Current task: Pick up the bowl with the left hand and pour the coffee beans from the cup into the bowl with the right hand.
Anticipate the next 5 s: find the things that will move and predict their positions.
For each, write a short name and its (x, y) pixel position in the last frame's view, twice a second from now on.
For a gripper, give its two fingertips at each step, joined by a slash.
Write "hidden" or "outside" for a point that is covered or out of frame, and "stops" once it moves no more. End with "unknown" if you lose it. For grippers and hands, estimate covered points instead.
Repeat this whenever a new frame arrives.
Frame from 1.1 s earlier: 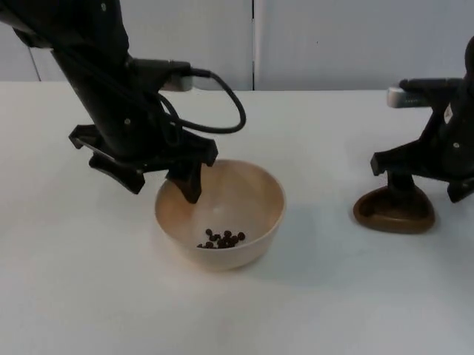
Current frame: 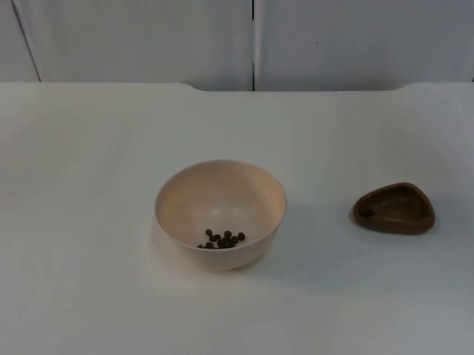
robot's left gripper: outside outside outside/(36, 10) outside outside outside stops

